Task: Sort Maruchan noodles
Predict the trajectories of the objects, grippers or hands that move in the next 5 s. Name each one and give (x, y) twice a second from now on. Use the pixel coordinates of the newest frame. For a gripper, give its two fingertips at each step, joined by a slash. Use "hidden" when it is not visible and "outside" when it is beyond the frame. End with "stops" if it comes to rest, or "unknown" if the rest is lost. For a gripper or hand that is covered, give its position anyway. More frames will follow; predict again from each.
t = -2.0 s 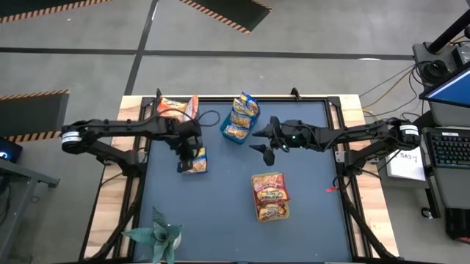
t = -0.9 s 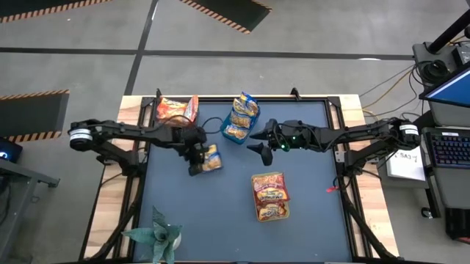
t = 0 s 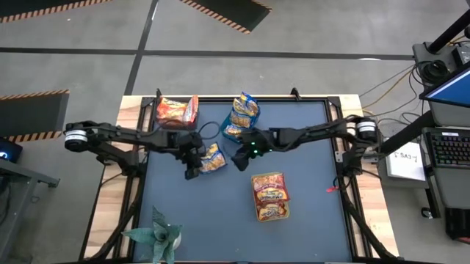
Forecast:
blue Maruchan noodle packet: (211, 159) (205, 159) (202, 158) (203, 157) (206, 157) (207, 156) (211, 150) (222, 135) (234, 120) stops
robot's left gripper: (202, 166)/(202, 166) (196, 169)/(196, 169) (196, 169)/(196, 169) (198, 169)/(198, 169) (200, 167)/(200, 167) (201, 167)/(201, 167) (202, 167)/(202, 167) (202, 163)/(202, 163) (206, 152)/(206, 152) (209, 148)/(209, 148) (210, 147)/(210, 147)
robot's right gripper: (232, 158)/(237, 152) (222, 159)/(227, 153) (216, 156)/(222, 150) (215, 153)/(218, 148) (213, 153)/(220, 144) (210, 158)/(217, 149) (209, 158)/(213, 153) (216, 153)/(219, 148) (242, 123)/(244, 119) (243, 122)/(244, 118) (238, 121)/(241, 112)

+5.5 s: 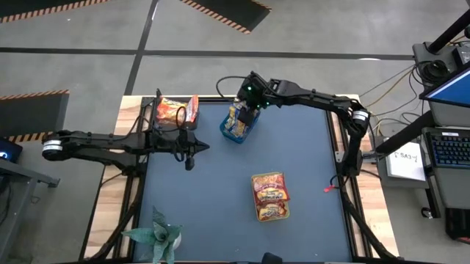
robot's left gripper: (209, 147)/(209, 147) (202, 147)/(202, 147) (194, 129)/(194, 129) (191, 132)/(191, 132) (186, 136)/(186, 136) (180, 138)/(180, 138) (180, 141)/(180, 141) stops
robot's right gripper: (241, 109)/(245, 100) (242, 135)/(243, 125) (258, 138)/(261, 131) (267, 143)/(267, 133) (279, 145)/(278, 134) (287, 144)/(287, 133) (292, 149)/(291, 137) (297, 154)/(295, 142) stops

